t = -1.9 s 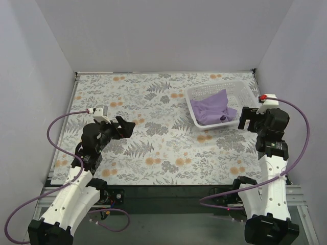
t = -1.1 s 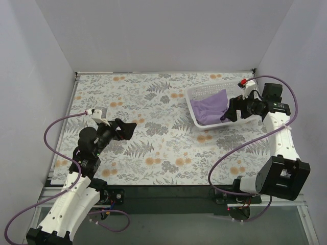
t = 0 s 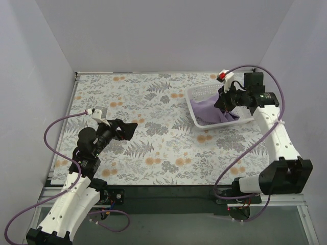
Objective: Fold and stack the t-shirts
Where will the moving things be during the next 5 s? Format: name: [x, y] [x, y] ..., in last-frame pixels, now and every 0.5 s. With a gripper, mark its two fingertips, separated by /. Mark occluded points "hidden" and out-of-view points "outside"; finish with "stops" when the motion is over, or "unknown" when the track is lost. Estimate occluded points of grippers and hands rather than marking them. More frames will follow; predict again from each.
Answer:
purple t-shirt: [213, 110] [205, 105] [186, 107] [167, 110] [163, 124] stops
white plastic basket: [221, 104] [221, 104] [221, 104] [221, 104] [221, 104] [221, 104] [223, 100] [224, 103] [235, 107] [240, 108] [243, 100]
robot's left gripper: [122, 120]/[137, 123] [127, 122]/[141, 126] [124, 122]/[138, 125] [125, 122]/[139, 126] [131, 125]/[143, 128] [143, 137]/[155, 140] stops
robot's right gripper: [215, 105]/[215, 105] [210, 63]/[210, 63] [172, 88]/[172, 88] [162, 82]/[164, 77] [195, 120]/[204, 107] [205, 124]/[213, 114] [185, 113]/[196, 104] [209, 125]/[210, 122] [226, 134]/[235, 118] [210, 100]/[226, 99] [216, 104]/[220, 103]

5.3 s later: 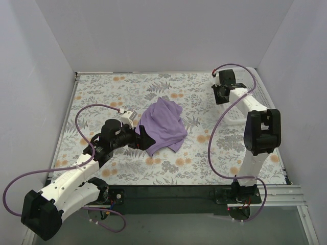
purple t-shirt: [162, 127] [162, 127] [162, 127] [162, 127] [162, 127] [162, 127] [162, 127] [163, 127] [165, 129] [167, 136] [163, 142]
white plastic basket: [245, 95] [246, 91] [247, 88] stops
robot's left gripper: [144, 138]/[156, 141] [146, 139]/[157, 143] [153, 141]/[163, 148] [163, 153]/[173, 161] [176, 140]/[186, 146] [178, 136]/[184, 140] [180, 133]/[184, 136] [184, 131]/[185, 131] [179, 119]/[181, 120] [139, 125]/[141, 125] [132, 139]/[134, 139]
robot's right gripper: [219, 102]/[221, 102] [222, 93]/[228, 92] [211, 98]/[227, 91] [206, 139]/[214, 124] [209, 141]/[217, 128] [209, 142]/[216, 129] [209, 143]/[216, 130] [208, 144]/[215, 131] [203, 147]/[208, 133] [186, 137]/[188, 125] [184, 141]/[187, 130]

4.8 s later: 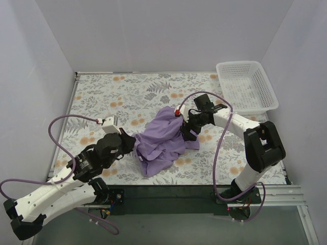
purple t-shirt: [163, 142] [163, 143] [163, 144] [163, 147] [163, 148] [162, 149] [162, 149] [162, 147] [156, 146] [154, 145] [148, 141]
robot's left gripper: [134, 138]/[135, 138] [133, 142]/[134, 141] [131, 144]/[132, 143] [127, 146]/[138, 142] [154, 153]/[163, 159] [161, 157]/[165, 168] [158, 154]/[159, 155] [134, 126]/[135, 126] [120, 118]/[121, 118] [116, 115]/[117, 115] [114, 115]/[116, 115]
robot's right gripper: [184, 140]/[187, 128] [185, 141]/[187, 131] [186, 148]/[186, 148] [200, 167]/[198, 160] [201, 154]/[201, 146] [200, 154]/[200, 146] [200, 153]/[201, 146] [196, 142]/[197, 134] [192, 137]/[194, 129] [192, 143]/[194, 136] [194, 138]/[194, 138]

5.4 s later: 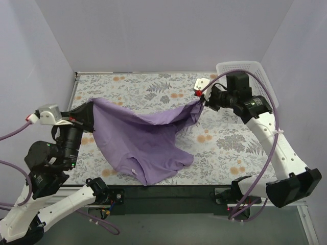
purple t-shirt: [143, 137] [143, 107] [158, 117] [160, 124] [160, 125] [161, 123] [161, 123] [159, 136] [160, 139] stops
robot's left gripper: [91, 100]/[93, 100] [23, 90]/[25, 90] [52, 75]/[54, 75] [96, 77]/[97, 76] [92, 86]/[103, 77] [111, 119]/[121, 112] [106, 128]/[117, 119] [105, 129]/[116, 119] [112, 130]/[122, 121] [112, 131]/[123, 124] [112, 131]/[123, 124]
robot's right gripper: [200, 100]/[200, 100] [235, 49]/[235, 49] [238, 48]/[238, 48] [197, 77]/[197, 77] [193, 77]/[204, 68] [184, 166]/[179, 153] [164, 166]/[162, 161] [156, 171]/[152, 165] [193, 124]/[196, 116] [189, 111]/[192, 107] [192, 99]/[192, 99]

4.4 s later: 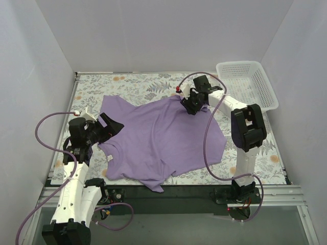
purple t-shirt: [160, 139] [160, 139] [161, 137] [161, 137] [161, 137] [161, 137] [161, 137] [161, 119] [156, 81] [171, 119] [166, 142]
robot's left gripper: [112, 131]/[123, 125] [113, 131]/[123, 124] [112, 113]/[120, 108] [107, 98]/[113, 95] [103, 94]/[109, 92] [103, 96]/[108, 95] [108, 96]/[109, 96] [94, 63]/[96, 63] [33, 48]/[35, 48] [25, 45]/[27, 45] [99, 87]/[100, 86]
robot's right gripper: [189, 113]/[192, 107] [191, 105]/[191, 105] [198, 86]/[198, 86] [197, 87]/[197, 87] [197, 86]/[197, 86] [197, 87]/[197, 87] [197, 86]/[197, 86] [210, 64]/[210, 64] [306, 9]/[306, 9] [281, 10]/[281, 10] [206, 77]/[206, 77]

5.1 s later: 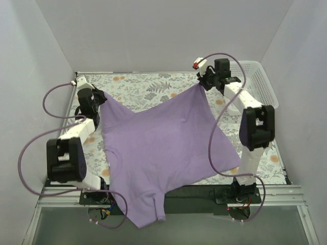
purple t-shirt: [162, 146] [158, 131] [158, 132] [158, 132] [149, 86] [163, 114] [164, 142] [155, 134] [159, 128] [160, 129] [162, 133]
robot's left gripper: [101, 91]/[102, 91] [97, 75]/[98, 74] [102, 82]/[103, 82] [94, 81]/[95, 80] [34, 54]/[36, 54] [16, 52]/[18, 52] [90, 95]/[91, 95] [90, 85]/[91, 85] [97, 84]/[98, 83] [102, 90]/[103, 90] [105, 101]/[105, 101]
robot's right gripper: [200, 83]/[200, 83] [197, 74]/[197, 74] [206, 76]/[206, 76] [205, 79]/[205, 79] [259, 12]/[259, 12] outside [196, 60]/[196, 60] [188, 75]/[188, 75] [195, 67]/[195, 67] [199, 71]/[199, 71] [204, 75]/[204, 75]

